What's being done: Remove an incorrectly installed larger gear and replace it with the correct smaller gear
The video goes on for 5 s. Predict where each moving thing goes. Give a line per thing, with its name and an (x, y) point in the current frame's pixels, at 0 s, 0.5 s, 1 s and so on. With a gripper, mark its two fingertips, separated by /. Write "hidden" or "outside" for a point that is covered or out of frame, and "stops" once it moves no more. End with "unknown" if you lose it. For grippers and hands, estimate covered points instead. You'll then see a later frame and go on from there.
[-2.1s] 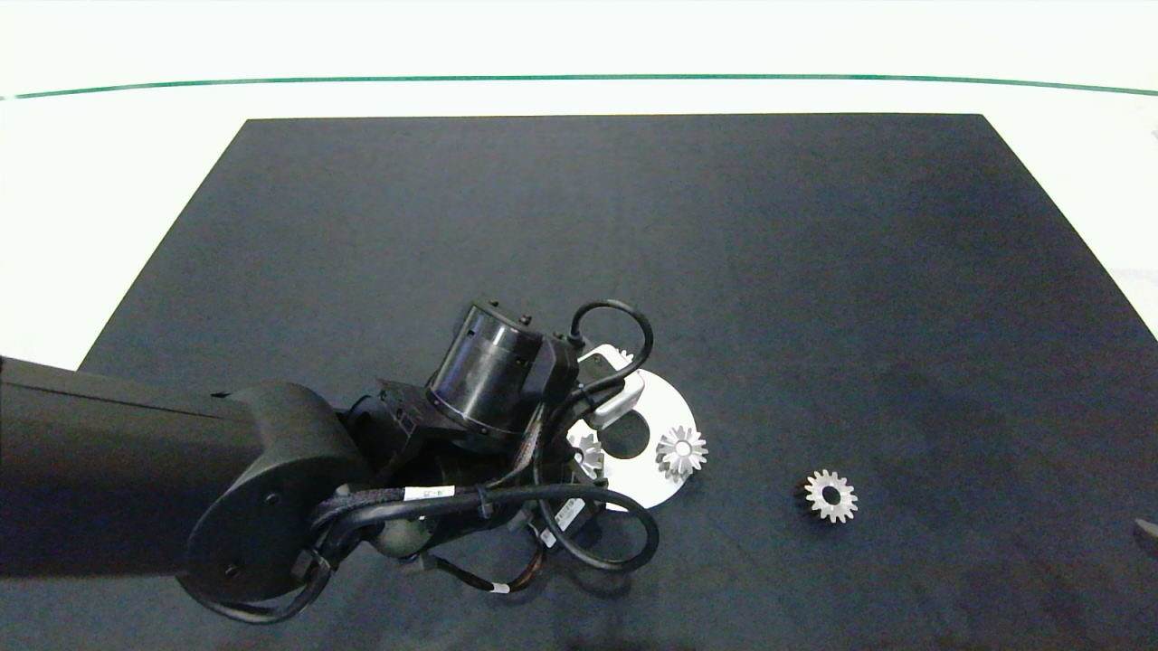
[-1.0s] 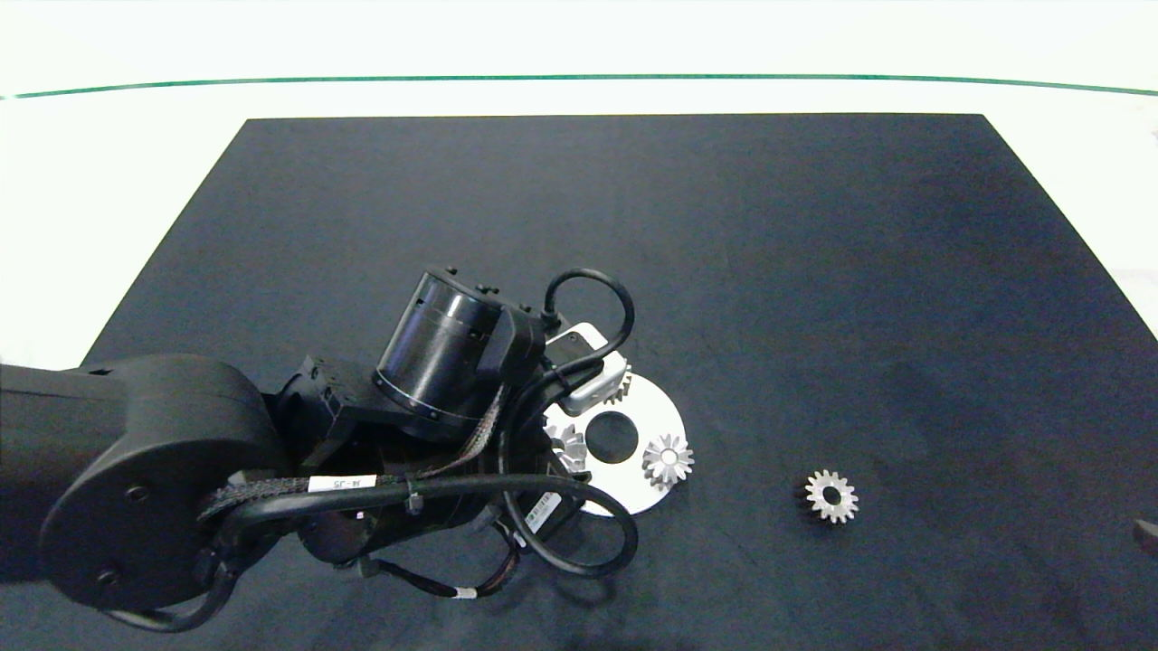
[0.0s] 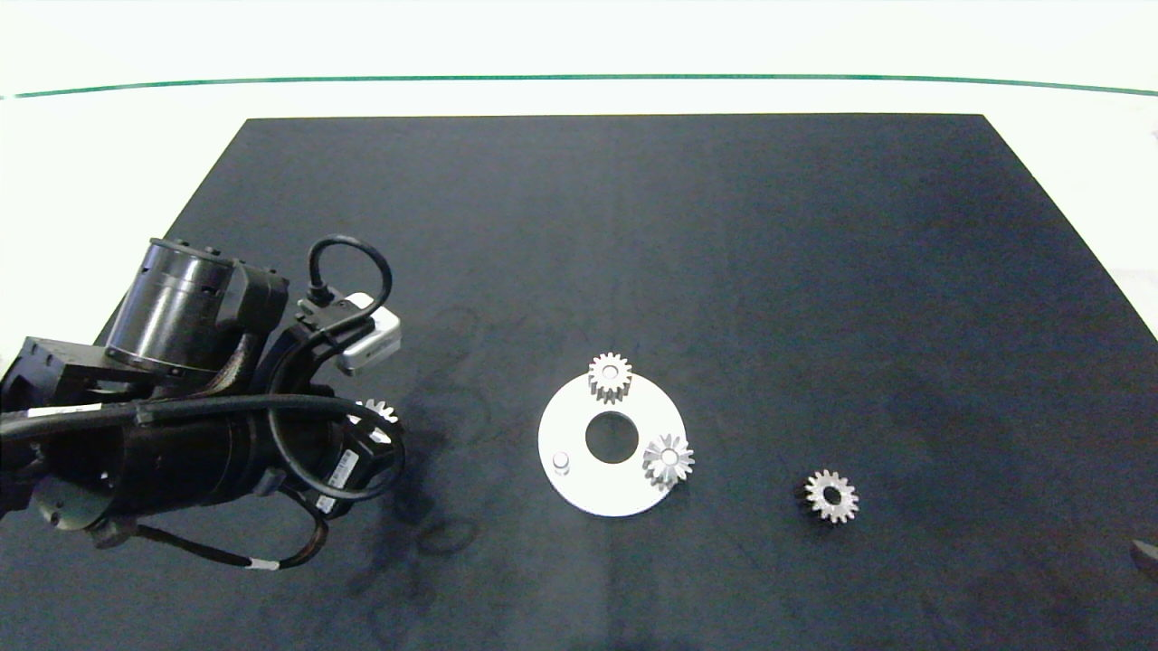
larger silver gear: (371, 427) (359, 445) (369, 449) stops
robot's left gripper: (367, 424)/(385, 440) (355, 440)/(373, 454) (338, 424)/(416, 481) (328, 414)/(409, 471) (249, 388)/(351, 440) (38, 379)/(187, 420) outside/(68, 464) outside/(25, 511) outside outside outside
robot's right gripper: (1151, 538)/outside (1150, 541)/outside (1150, 541)/outside (1148, 541)/outside (1084, 556)/outside (984, 549)/(1068, 464) (872, 513)/(944, 434) (798, 510)/(865, 434) (788, 522)/(847, 451) (787, 511)/(837, 454) (795, 504)/(835, 459)

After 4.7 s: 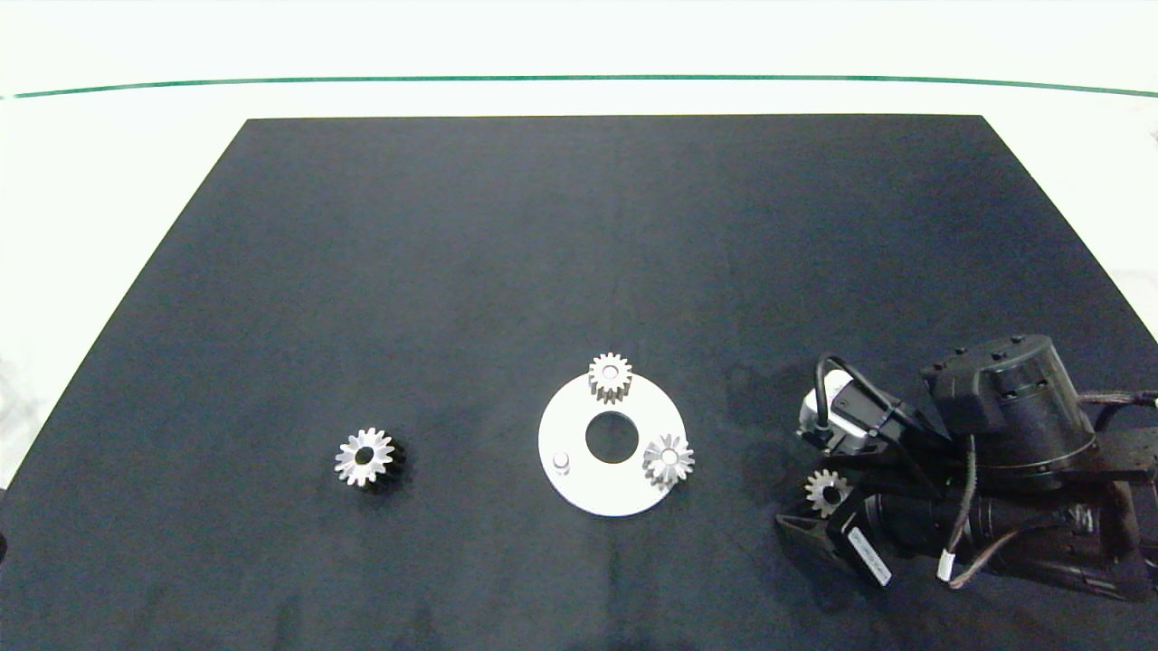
smaller silver gear: (829, 495) (829, 495) (830, 495) (832, 494) (824, 463) (815, 431) (733, 425) (645, 421) hidden hidden hidden
robot's right gripper: (790, 508)/(836, 456) (799, 501)/(836, 461) (809, 496)/(836, 467) (816, 496)/(833, 477) (818, 470)/(834, 454) (801, 435)/(818, 417) (719, 399)/(736, 380) (633, 417)/(650, 396) (572, 441)/(588, 420) (558, 453)/(573, 432) (548, 453)/(563, 433)

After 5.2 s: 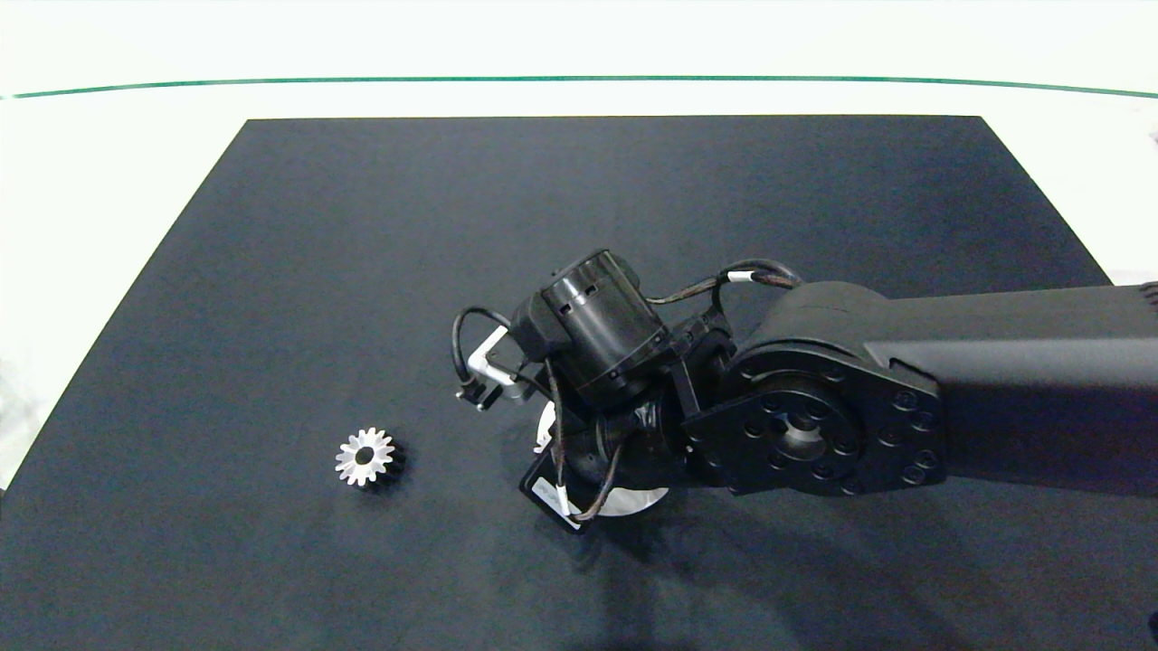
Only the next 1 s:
robot's right gripper: (547, 454)/(562, 434) (520, 483)/(586, 396) (572, 416)/(654, 325)

